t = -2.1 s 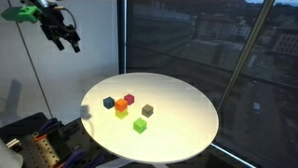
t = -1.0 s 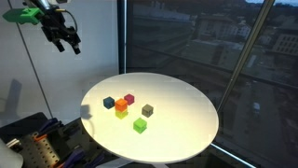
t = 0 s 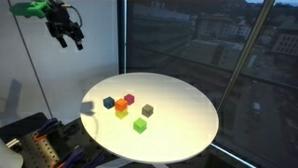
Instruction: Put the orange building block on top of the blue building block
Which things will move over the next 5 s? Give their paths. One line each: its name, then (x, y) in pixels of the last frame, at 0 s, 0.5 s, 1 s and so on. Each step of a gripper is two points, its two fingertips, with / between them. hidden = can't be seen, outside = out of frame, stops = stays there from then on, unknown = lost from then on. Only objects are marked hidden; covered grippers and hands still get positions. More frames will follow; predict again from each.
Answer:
gripper: (80, 50)/(66, 48) (86, 44)/(72, 42) (91, 43)/(77, 41) (97, 46)/(84, 43) (104, 50)/(91, 47) (111, 55)/(98, 52) (114, 62)/(101, 58) (117, 70)/(105, 66) (121, 78)/(109, 74) (123, 85)/(112, 80) (126, 90)/(115, 85)

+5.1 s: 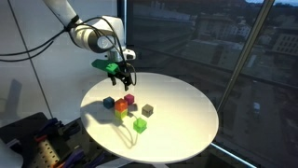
gripper: (126, 90)/(115, 85) (126, 90)/(115, 85) (123, 96)/(112, 91) (123, 99)/(112, 94) (125, 101)/(113, 96) (126, 103)/(115, 98) (127, 104)/(116, 99) (127, 105)/(116, 100) (125, 107)/(117, 103) stops

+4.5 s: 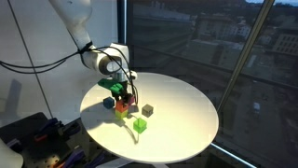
orange block: (122, 105) (122, 104) (122, 103) (120, 101) (117, 98) (114, 96) (110, 94) (108, 93) (107, 94) (107, 96) (106, 98)
gripper: (124, 107)/(118, 104) (124, 108)/(118, 105) (125, 104)/(118, 102) (124, 102)/(117, 100) (121, 99)/(115, 98) (117, 96)/(111, 94) (113, 95)/(107, 94) (111, 94)/(104, 93) (111, 94)/(104, 93) (110, 96)/(104, 95) (112, 96)/(102, 94)

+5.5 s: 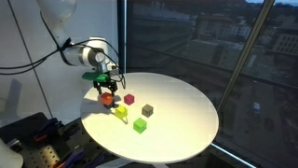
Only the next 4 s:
gripper: (113, 96)/(101, 94) (113, 96)/(102, 94) (112, 95)/(100, 93) (109, 95)/(96, 93) (104, 95)/(91, 93) (102, 92)/(89, 89) (100, 86)/(88, 82) (101, 82)/(89, 78) (100, 82)/(88, 78)

